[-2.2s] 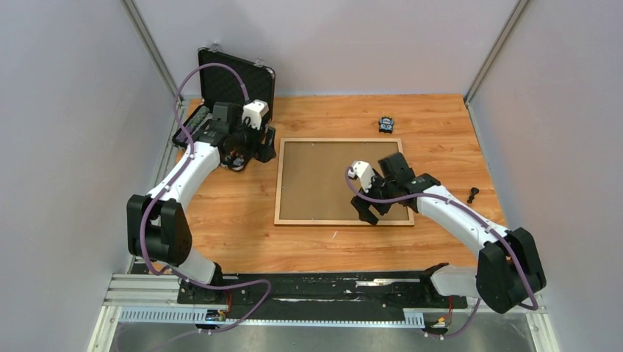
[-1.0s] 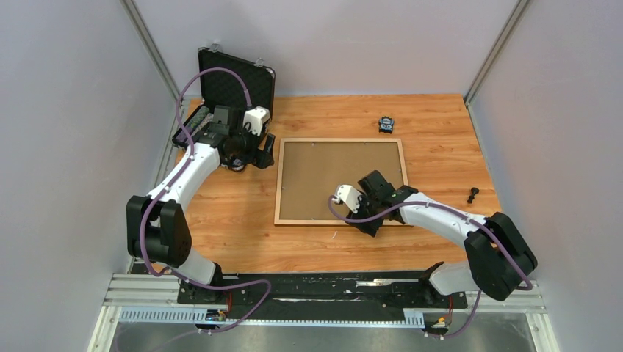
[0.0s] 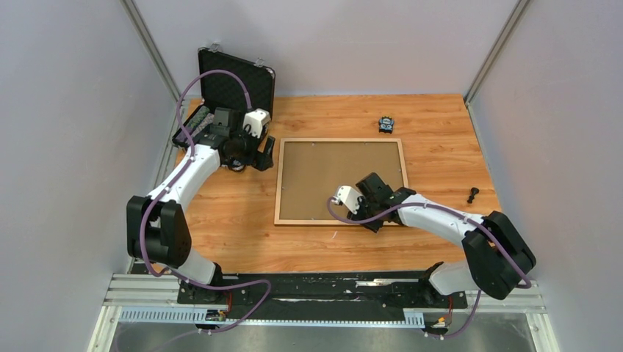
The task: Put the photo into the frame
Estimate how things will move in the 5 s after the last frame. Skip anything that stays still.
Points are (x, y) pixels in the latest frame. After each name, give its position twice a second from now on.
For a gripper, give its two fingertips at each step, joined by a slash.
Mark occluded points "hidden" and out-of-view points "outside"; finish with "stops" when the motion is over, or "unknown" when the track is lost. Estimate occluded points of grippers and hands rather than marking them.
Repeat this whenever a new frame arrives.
wooden picture frame: (343, 181) (349, 178) (350, 173) (349, 167) (349, 165) (348, 162) (346, 163) (345, 166) (344, 167) (342, 169) (340, 171)
robot's left gripper: (251, 155)/(272, 165) (246, 160)/(267, 175) (278, 162)/(289, 190) (304, 164)/(304, 194) (312, 163)/(309, 182) (313, 162)/(311, 169) (308, 161)/(306, 169) (303, 160)/(302, 168) (303, 154)/(301, 161) (300, 154)/(298, 161) (295, 154)/(293, 161)
robot's right gripper: (365, 227)/(368, 221) (362, 225)/(363, 223) (355, 213)/(356, 211) (354, 195)/(355, 194) (359, 189)/(360, 188) (361, 183)/(364, 179) (364, 169)/(383, 145) (370, 169)/(390, 141) (368, 189)/(382, 157) (367, 187)/(378, 157) (363, 181)/(374, 155)

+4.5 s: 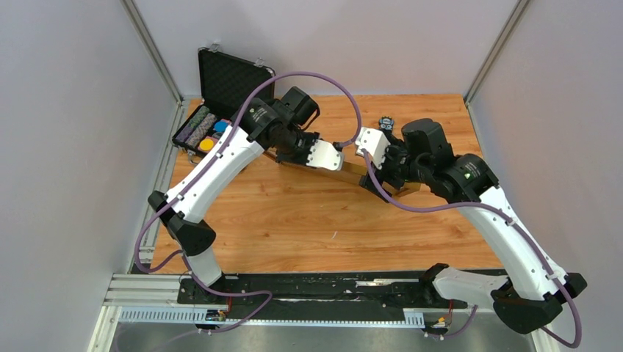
wooden picture frame: (342, 169) (340, 171) (339, 170) (339, 169) (340, 168) (339, 161) (348, 152) (355, 150) (352, 153) (345, 155) (339, 158)
robot's left gripper: (301, 154)/(298, 161) (295, 154)/(293, 161) (296, 152)/(294, 159) (300, 139)/(292, 164) (284, 112)/(283, 146) (267, 108)/(275, 144) (271, 122)/(278, 157) (273, 132)/(280, 166) (276, 136)/(283, 169) (278, 137)/(285, 169) (281, 139)/(288, 170)
robot's right gripper: (367, 187)/(379, 157) (363, 181)/(374, 154) (367, 175)/(370, 168) (368, 176)/(371, 169) (363, 170)/(365, 164) (360, 154)/(364, 149) (377, 142)/(382, 139) (392, 143)/(396, 143) (389, 146)/(393, 146) (384, 152)/(388, 153) (380, 163)/(384, 165)

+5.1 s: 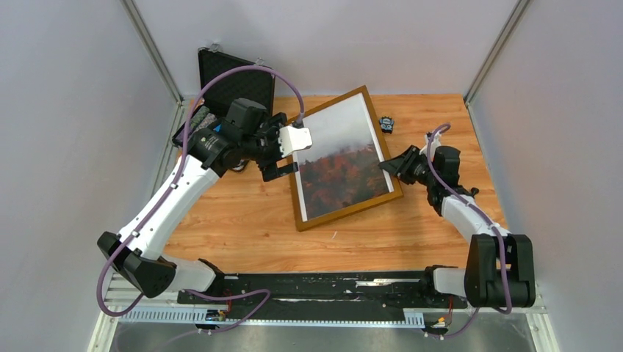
wooden picture frame: (338, 159) (337, 162) (337, 169) (336, 170) stops
robot's left gripper: (281, 139)/(288, 170) (281, 140)/(288, 170) (281, 142)/(288, 173) (281, 148)/(287, 178) (278, 151)/(288, 177) (266, 146)/(282, 168) (239, 143)/(261, 157) (199, 144)/(228, 150) (190, 155)/(221, 159) (182, 160)/(214, 159) (188, 165)/(218, 163)
robot's right gripper: (380, 164)/(383, 166) (380, 170)/(383, 173) (382, 181)/(391, 188) (382, 183)/(392, 191) (379, 185)/(389, 191) (374, 189)/(383, 195) (379, 178)/(397, 183) (405, 152)/(433, 153) (418, 157)/(450, 157) (418, 170)/(451, 169) (414, 173)/(446, 171)

